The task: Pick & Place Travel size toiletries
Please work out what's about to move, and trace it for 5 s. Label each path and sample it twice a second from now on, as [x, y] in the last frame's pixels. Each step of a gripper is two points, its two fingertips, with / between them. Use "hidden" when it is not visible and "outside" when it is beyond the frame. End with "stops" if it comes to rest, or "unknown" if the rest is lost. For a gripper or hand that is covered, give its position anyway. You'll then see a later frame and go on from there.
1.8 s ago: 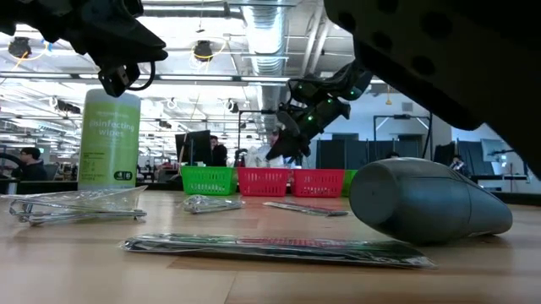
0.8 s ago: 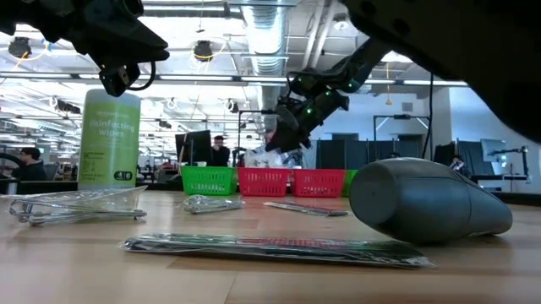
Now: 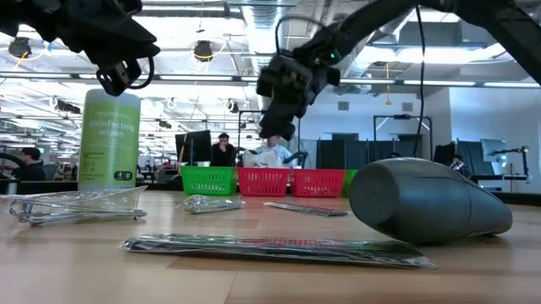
plastic-wrapped metal nail clipper: [211, 204] [211, 204] [211, 204] [211, 204] [211, 204] [209, 204] [209, 204] [210, 203] [211, 203] [197, 157] [182, 111]
robot's left gripper: [159, 51]/[156, 43] [158, 51]/[156, 44] [158, 51]/[156, 44] [159, 51]/[156, 44] [159, 51]/[156, 44] [159, 51]/[156, 44] [159, 51]/[156, 44] [159, 51]/[156, 44] [159, 51]/[156, 44] [167, 55]/[165, 49] [176, 62]/[175, 53]
robot's right gripper: [260, 124]/[259, 134] [243, 88]/[235, 101] [228, 106]/[220, 116] [223, 122]/[215, 129] [216, 162]/[210, 163] [221, 199]/[207, 196] [224, 211]/[213, 206] [230, 214]/[225, 212] [228, 211]/[227, 210] [222, 184]/[221, 184] [196, 116]/[195, 116]

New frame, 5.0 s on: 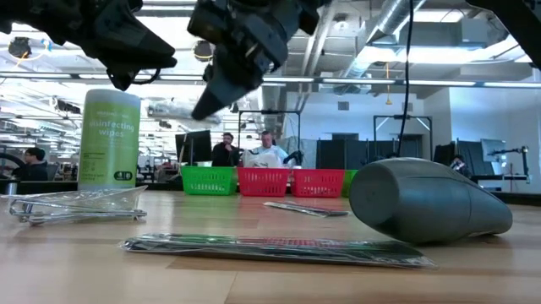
plastic-wrapped metal nail clipper: [182, 111] [184, 82] [189, 73] [188, 64] [186, 54] [183, 51] [181, 56] [179, 63] [183, 88] [187, 118] [199, 140]
robot's left gripper: [176, 62]/[175, 53] [177, 66]/[174, 49] [178, 67]/[174, 49] [181, 69]/[178, 53] [180, 69]/[178, 52] [180, 66]/[178, 53] [178, 67]/[178, 63] [178, 76]/[177, 72] [179, 103]/[180, 101] [183, 129]/[185, 127] [198, 147]/[201, 146]
robot's right gripper: [196, 116]/[195, 116] [198, 85]/[198, 86] [203, 76]/[203, 77] [199, 72]/[199, 73] [197, 53]/[197, 54] [194, 50]/[194, 51] [193, 55]/[192, 58] [203, 64]/[201, 71] [219, 77]/[218, 85] [230, 67]/[227, 76] [250, 69]/[246, 78]

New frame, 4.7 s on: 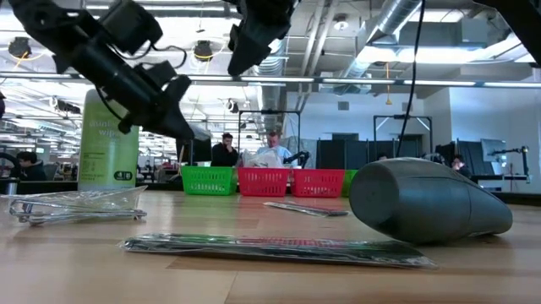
plastic-wrapped metal nail clipper: [189, 130] [205, 147] [213, 150] [211, 183] stops
dark gray bottle: [429, 201] [429, 201] [429, 201] [429, 201] [429, 201] [429, 201] [429, 201] [428, 201] [432, 201] [422, 190] [388, 157]
robot's left gripper: [190, 137]/[193, 136] [202, 152]/[205, 151] [210, 154]/[215, 153] [210, 154]/[217, 153] [218, 139]/[224, 137] [204, 92]/[207, 86] [193, 90]/[196, 83] [191, 88]/[192, 80] [191, 88]/[193, 80] [191, 88]/[193, 80] [194, 75]/[195, 65]
robot's right gripper: [236, 65]/[232, 74] [259, 67]/[254, 78] [282, 67]/[274, 78] [291, 55]/[282, 68] [307, 54]/[300, 67] [333, 71]/[323, 81] [437, 69]/[403, 85] [460, 155]/[397, 155] [448, 227]/[389, 204] [424, 249]/[386, 229] [354, 141]/[340, 132]

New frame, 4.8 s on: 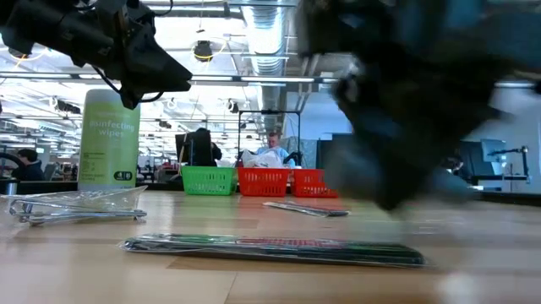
dark gray bottle: [396, 173] [377, 132] [359, 90] [332, 104] [337, 124] [350, 144] [359, 160] [363, 169] [368, 178] stops
robot's left gripper: [191, 86]/[192, 77] [210, 45]/[209, 33] [222, 67]/[221, 54] stops
robot's right gripper: [388, 210]/[362, 193] [332, 81]/[327, 78] [341, 87]/[342, 78] [315, 115]/[321, 109] [325, 132]/[334, 129] [342, 153]/[353, 152] [344, 164]/[356, 164] [346, 171]/[359, 170] [343, 170]/[356, 170] [341, 160]/[354, 160] [325, 137]/[336, 142]

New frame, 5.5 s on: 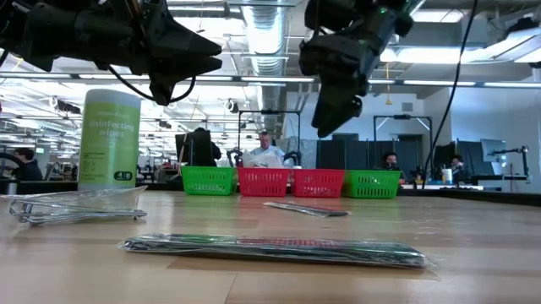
small flat plastic-wrapped tool: [307, 209] [295, 209] [283, 209] [282, 209] [293, 205] [300, 204] [304, 204] [300, 204] [300, 203] [287, 203] [287, 203]
robot's right gripper: [312, 127]/[317, 137] [317, 154]/[321, 163] [303, 225]/[310, 229] [300, 230]/[307, 230] [309, 214]/[313, 213] [317, 201]/[317, 201] [312, 188]/[312, 188] [308, 211]/[317, 207] [309, 199]/[320, 198] [286, 205]/[304, 207] [296, 223]/[305, 223]

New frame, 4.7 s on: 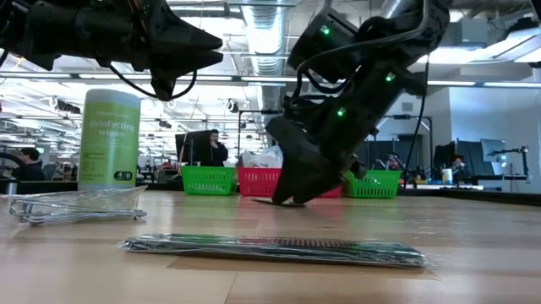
small flat plastic-wrapped tool: [279, 203] [293, 203] [299, 203] [300, 203] [300, 203] [300, 203] [298, 203] [295, 203] [291, 203] [296, 198] [301, 194]
robot's right gripper: [285, 220]/[303, 220] [300, 223]/[304, 223] [298, 203]/[298, 203] [293, 188]/[293, 188] [289, 181]/[301, 179] [299, 201]/[319, 196] [312, 227]/[333, 222] [317, 227]/[331, 225] [321, 226]/[326, 225] [325, 210]/[326, 210] [326, 199]/[326, 199]

